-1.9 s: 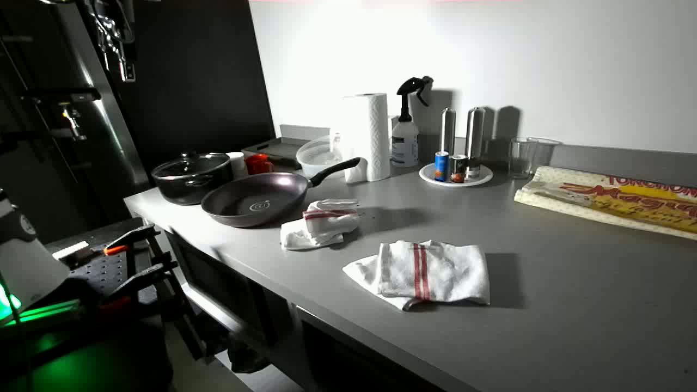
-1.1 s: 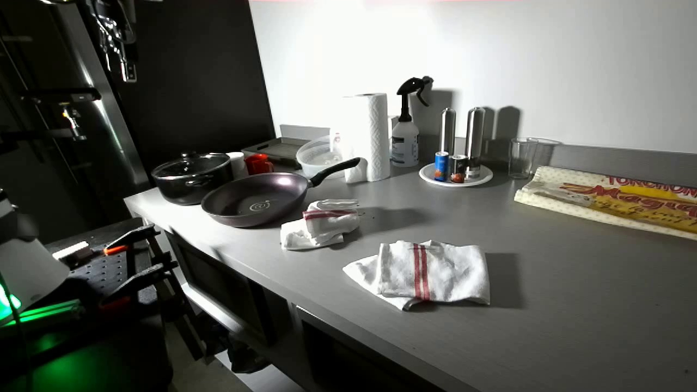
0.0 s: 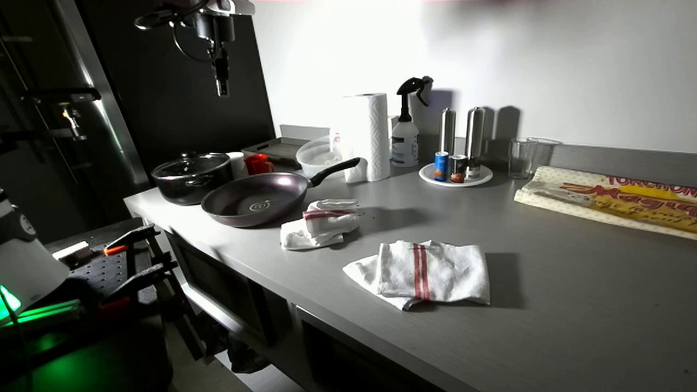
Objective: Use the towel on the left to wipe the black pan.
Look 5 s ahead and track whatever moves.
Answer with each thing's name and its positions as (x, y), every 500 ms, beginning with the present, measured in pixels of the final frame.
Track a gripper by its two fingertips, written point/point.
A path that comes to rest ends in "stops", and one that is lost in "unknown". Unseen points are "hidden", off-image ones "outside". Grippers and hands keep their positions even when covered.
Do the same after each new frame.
white towel with red stripes: (321, 224) (321, 224) (321, 224) (321, 224) (321, 224) (321, 224) (321, 224) (321, 224) (321, 225) (321, 216) (320, 202)
gripper: (227, 97)/(225, 89) (270, 114)/(271, 105) (297, 139)/(299, 129) (312, 168)/(316, 155) (322, 188)/(328, 173) (334, 202)/(341, 186) (333, 213)/(340, 197) (329, 222)/(336, 206) (321, 233)/(330, 216) (322, 233)/(327, 224) (325, 224)/(326, 222)

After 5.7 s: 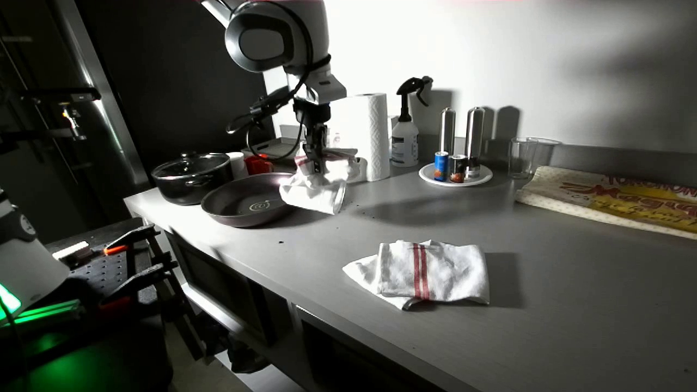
white towel with red stripes: (319, 182) (303, 147) (277, 145) (262, 168) (269, 187) (280, 191) (280, 194) (279, 196) (278, 197) (279, 196) (271, 195)
gripper: (320, 174)/(321, 172) (304, 135)/(305, 133) (277, 136)/(277, 134) (263, 162)/(263, 161) (272, 181)/(271, 180) (285, 193)/(285, 192) (288, 203)/(287, 202) (284, 204)/(283, 203) (288, 207)/(287, 206) (289, 205)/(288, 204) (277, 200)/(275, 200)

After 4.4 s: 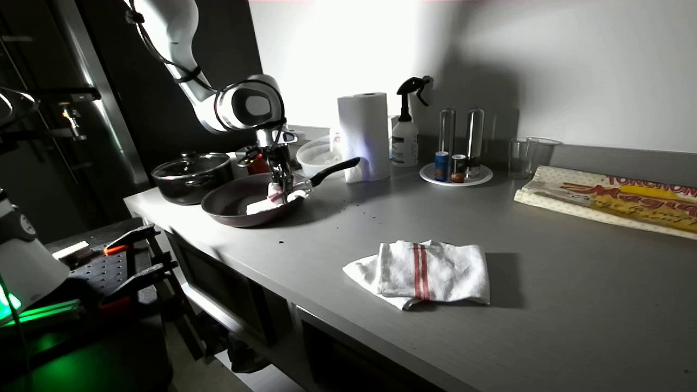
white towel with red stripes: (280, 196) (274, 195) (254, 195) (254, 195) (261, 195) (261, 196) (259, 196) (242, 199) (236, 200) (261, 197) (264, 197)
gripper: (289, 205)/(288, 204) (281, 201)/(279, 201) (258, 198)/(256, 198) (254, 198)/(252, 198) (282, 201)/(280, 200) (286, 202)/(284, 202) (265, 203)/(263, 202) (233, 208)/(231, 207) (243, 208)/(241, 207) (270, 205)/(268, 204) (275, 206)/(274, 205)

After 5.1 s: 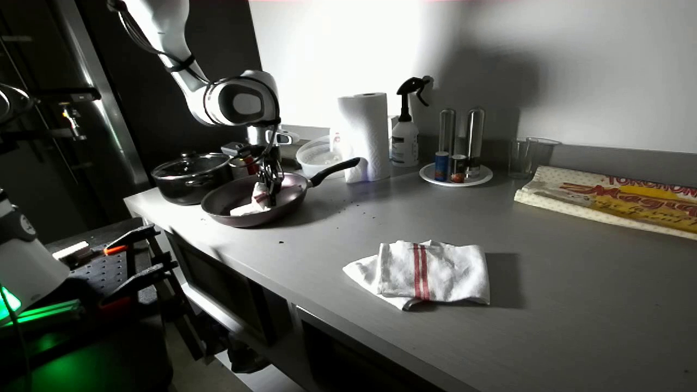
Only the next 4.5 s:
white towel with red stripes: (265, 197) (249, 199) (229, 197) (242, 176) (255, 156) (274, 141) (317, 148) (356, 156) (354, 184) (352, 212)
gripper: (274, 207)/(272, 206) (255, 206)/(253, 205) (234, 202)/(232, 201) (227, 186)/(225, 185) (238, 159)/(235, 158) (274, 127)/(272, 126) (323, 118)/(322, 117) (356, 147)/(356, 145) (356, 193)/(357, 191) (353, 209)/(355, 207)

